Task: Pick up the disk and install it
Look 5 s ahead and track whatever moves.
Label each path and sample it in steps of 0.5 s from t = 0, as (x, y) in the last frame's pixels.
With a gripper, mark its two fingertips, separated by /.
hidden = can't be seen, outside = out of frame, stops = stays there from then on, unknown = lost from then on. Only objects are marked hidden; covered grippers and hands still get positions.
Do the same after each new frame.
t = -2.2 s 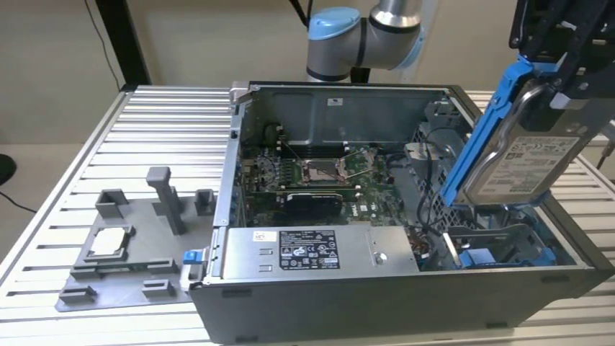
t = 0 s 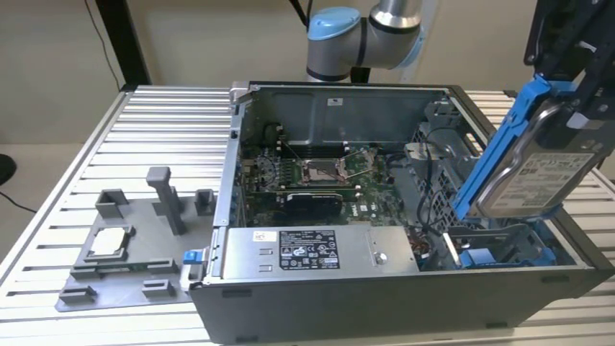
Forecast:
hard disk in blue caddy: (545, 151) (544, 153) (543, 155) (542, 158) (541, 163) (540, 168) (540, 172) (540, 175) (538, 180) (536, 185) (531, 190)
gripper: (540, 131)/(540, 131) (539, 133)/(539, 133) (538, 135)/(538, 135) (536, 138)/(536, 138) (536, 143)/(536, 143) (535, 149)/(535, 149) (536, 152)/(536, 152) (537, 154)/(537, 154) (537, 159)/(537, 159) (535, 165)/(535, 165) (530, 172)/(530, 172)

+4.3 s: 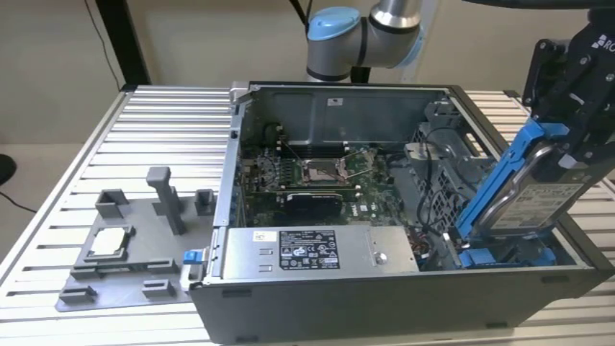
hard disk in blue caddy: (537, 183) (533, 188) (530, 192) (528, 195) (524, 200) (521, 205) (518, 210) (517, 211) (515, 213) (494, 239) (474, 265)
gripper: (536, 163)/(536, 163) (532, 169)/(532, 169) (529, 173)/(529, 173) (526, 177)/(526, 177) (522, 182)/(522, 182) (517, 188)/(517, 188) (513, 194)/(513, 194) (509, 198)/(509, 198) (509, 199)/(509, 199) (495, 163)/(541, 224) (495, 163)/(540, 224)

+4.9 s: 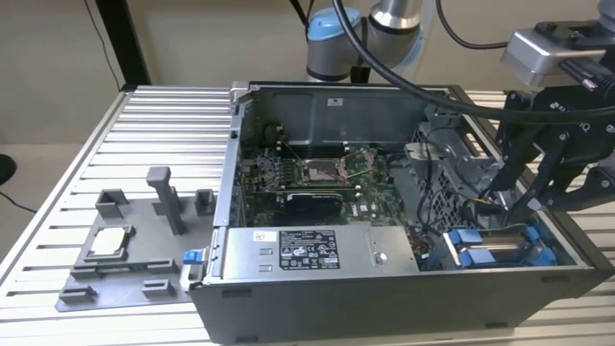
gripper: (495, 163)/(540, 224) (495, 163)/(540, 224) (495, 163)/(540, 224) (495, 163)/(540, 224) (493, 161)/(536, 222) (490, 164)/(530, 225) (487, 167)/(524, 228) (483, 171)/(518, 231) (480, 174)/(511, 233) (476, 174)/(505, 231) (475, 170)/(503, 226)

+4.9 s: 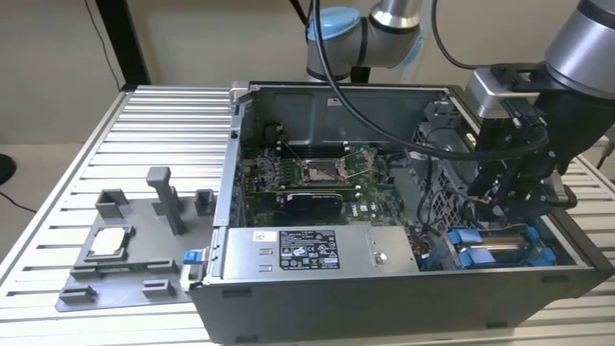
gripper: (474, 171)/(503, 227) (475, 171)/(504, 227) (483, 203)/(483, 203) (483, 204)/(483, 204) (483, 203)/(483, 203) (483, 203)/(483, 203) (483, 203)/(483, 203) (483, 203)/(483, 203) (487, 204)/(487, 204) (498, 205)/(498, 205) (506, 206)/(506, 206)

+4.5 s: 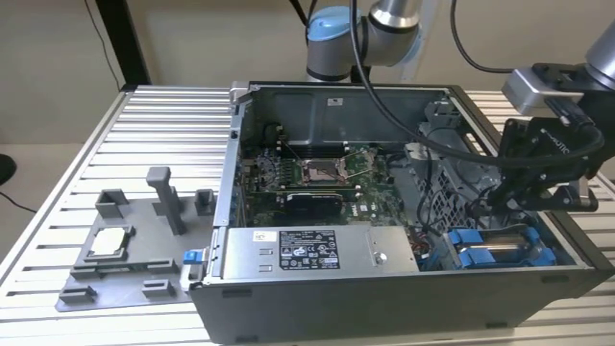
gripper: (498, 205)/(498, 205) (506, 206)/(506, 206) (507, 208)/(507, 208) (506, 211)/(506, 211) (506, 213)/(506, 213) (506, 213)/(506, 213) (506, 215)/(506, 215) stops

